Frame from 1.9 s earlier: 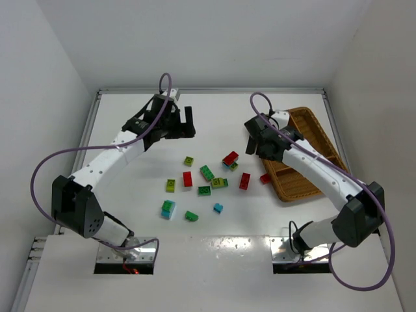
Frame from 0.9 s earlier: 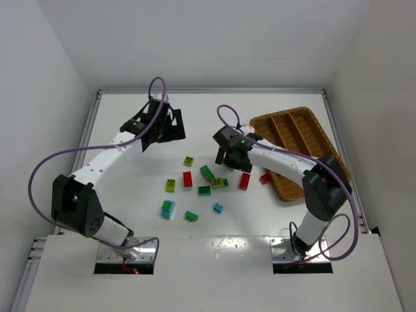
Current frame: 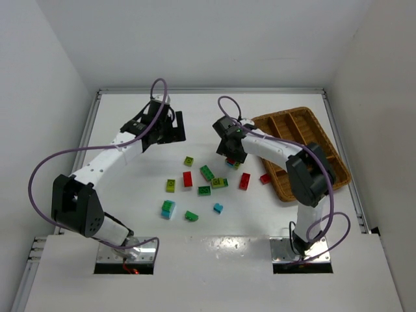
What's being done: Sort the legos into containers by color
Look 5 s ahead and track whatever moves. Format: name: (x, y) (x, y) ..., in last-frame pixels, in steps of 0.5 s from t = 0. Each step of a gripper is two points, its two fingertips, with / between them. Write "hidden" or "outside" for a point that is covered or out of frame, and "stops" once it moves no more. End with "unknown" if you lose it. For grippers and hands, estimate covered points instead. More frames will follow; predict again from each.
red square brick: (231, 159) (231, 158) (232, 157) (233, 145) (227, 143) (225, 144) (246, 141) (280, 137) (302, 137) (310, 138) (309, 137)
long blue brick: (229, 163) (229, 163) (231, 161) (229, 148) (223, 147) (221, 166) (227, 169) stops
long lime brick: (233, 164) (232, 163) (231, 160) (224, 147) (217, 148) (221, 161) (230, 168) stops
robot's left gripper: (161, 139)/(183, 136) (161, 140)/(183, 137) (174, 143)/(194, 143) (204, 147)/(215, 146) (206, 151)/(215, 148) (211, 149)/(214, 148) (204, 149)/(206, 148) (190, 143)/(193, 142) (188, 144)/(191, 143) (185, 141)/(190, 141) (178, 139)/(183, 138)
robot's right gripper: (224, 154)/(237, 159) (229, 156)/(236, 159) (231, 154)/(237, 156) (225, 144)/(231, 144) (223, 146)/(228, 146) (222, 146)/(227, 146) (236, 145)/(242, 146) (282, 135)/(288, 138) (309, 135)/(314, 139) (290, 131)/(302, 139) (236, 176)/(253, 177)

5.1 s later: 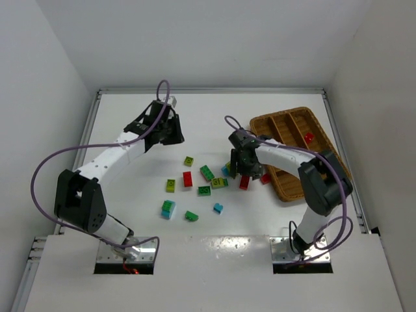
long red brick: (244, 181) (257, 164) (299, 142) hidden (315, 142) stops
small red brick: (265, 179) (265, 179) (265, 179) (265, 179) (265, 179) hidden hidden hidden hidden (299, 122) (299, 118)
robot's left gripper: (178, 139)/(183, 139) (177, 141)/(182, 141) (176, 141)/(182, 141) (177, 142)/(182, 142) (177, 142)/(183, 142) (177, 142)/(183, 142) (177, 142)/(183, 142) (177, 142)/(182, 142) (177, 142)/(182, 141) (172, 143)/(187, 141) (162, 142)/(179, 140)
robot's right gripper: (236, 177)/(252, 178) (247, 174)/(253, 174) (310, 131)/(315, 135) (303, 132)/(315, 142) (256, 182)/(272, 191) (256, 175)/(268, 186) (260, 173)/(267, 180) (256, 156)/(261, 160) (309, 129)/(314, 134) (310, 115)/(320, 128) (215, 151)/(234, 150)

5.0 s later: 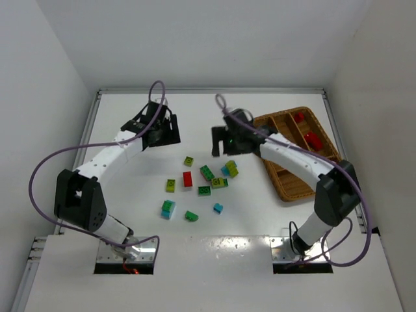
long blue brick: (229, 168) hidden (229, 168) (229, 168) (229, 168) (229, 168) (229, 168) (228, 168) (228, 160) (224, 156) (223, 157)
long lime brick: (232, 168) (232, 168) (232, 168) (232, 168) (232, 168) (232, 168) (232, 168) (232, 169) (233, 162) (231, 158) (231, 159)
small blue brick: (218, 208) (218, 208) (228, 199) (271, 148) (291, 135) hidden (288, 141) (288, 141) hidden hidden hidden
robot's left gripper: (162, 142)/(179, 140) (155, 141)/(171, 138) (153, 142)/(169, 139) (154, 143)/(170, 139) (155, 143)/(171, 140) (155, 143)/(171, 140) (155, 143)/(171, 139) (155, 143)/(171, 139) (161, 143)/(178, 140) (195, 144)/(210, 147) (204, 144)/(217, 150)
robot's right gripper: (215, 152)/(234, 150) (214, 212)/(229, 201) (216, 205)/(220, 203) (277, 141)/(282, 143) (291, 128)/(300, 134) (247, 137)/(258, 139) (220, 172)/(234, 166) (226, 169)/(236, 164) (229, 166)/(235, 164) (230, 157)/(234, 156) (228, 159)/(231, 159)

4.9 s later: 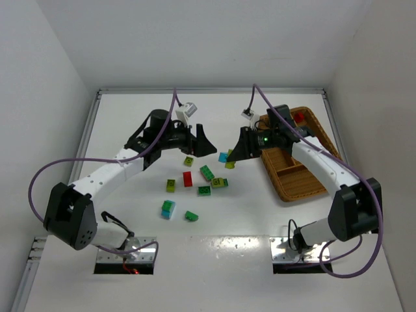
long blue brick: (223, 157) (223, 156) (225, 159) (225, 160) (226, 160) (226, 159) (224, 154) (217, 140) hidden hidden (217, 141)
long lime brick: (231, 159) (230, 159) (231, 161) (231, 162) (232, 162) (232, 161) (236, 162) (255, 158) (282, 144) (277, 143) (274, 146)
robot's left gripper: (204, 145)/(217, 150) (203, 151)/(214, 161) (205, 149)/(215, 169) (219, 149)/(224, 170) (227, 153)/(228, 166) (227, 155)/(228, 165) (225, 150)/(226, 159) (212, 131)/(217, 137) (201, 133)/(208, 136) (204, 141)/(211, 142) (211, 138)/(219, 139)
robot's right gripper: (228, 159)/(232, 159) (228, 157)/(230, 158) (230, 161)/(230, 163) (230, 161)/(230, 164) (230, 161)/(230, 164) (230, 161)/(231, 163) (234, 161)/(235, 163) (248, 157)/(252, 159) (281, 138)/(288, 141) (276, 134)/(283, 137) (272, 132)/(281, 135)

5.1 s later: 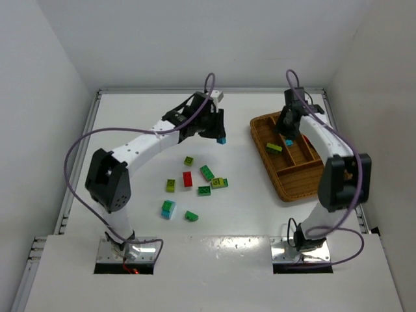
long blue brick: (221, 138) (267, 124) (292, 126) (294, 142) (294, 146) hidden hidden (294, 147) stops
robot's left gripper: (218, 134)/(225, 135) (264, 122)/(270, 123) (289, 126)/(295, 126) (289, 133)/(300, 133) (280, 131)/(296, 131) (168, 121)/(189, 114) (131, 155)/(152, 145) (128, 155)/(149, 144) (131, 153)/(151, 143) (130, 155)/(151, 145) (129, 157)/(150, 147)
robot's right gripper: (278, 133)/(286, 137) (301, 142)/(316, 157) (311, 157)/(326, 174) (312, 160)/(327, 177) (305, 157)/(323, 173) (223, 175)/(244, 173) (188, 216)/(201, 201) (187, 214)/(192, 208) (188, 213)/(205, 198) (188, 225)/(207, 213) (182, 224)/(195, 216)

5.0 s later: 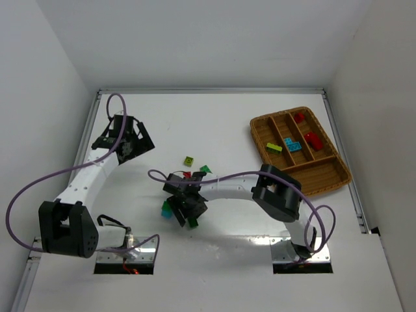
green curved brick: (192, 222) (193, 222) (226, 184) (291, 171) (296, 175) hidden hidden hidden (300, 172) stops
lime and green brick stack: hidden (219, 183) (219, 183) (219, 183) (219, 183) (219, 183) (220, 183) (225, 182) (228, 181) stops
robot's left gripper: (129, 157)/(150, 147) (129, 157)/(150, 147) (130, 157)/(150, 147) (137, 153)/(157, 144) (137, 153)/(158, 144) (133, 150)/(154, 141) stops
robot's right gripper: (183, 224)/(196, 216) (188, 224)/(199, 216) (219, 188)/(226, 186) (292, 169)/(299, 173) (281, 167)/(299, 175) (203, 188)/(220, 182) (194, 201)/(211, 194) (198, 193)/(216, 187) (204, 190)/(221, 187) (202, 189)/(213, 187) (232, 174)/(239, 173)

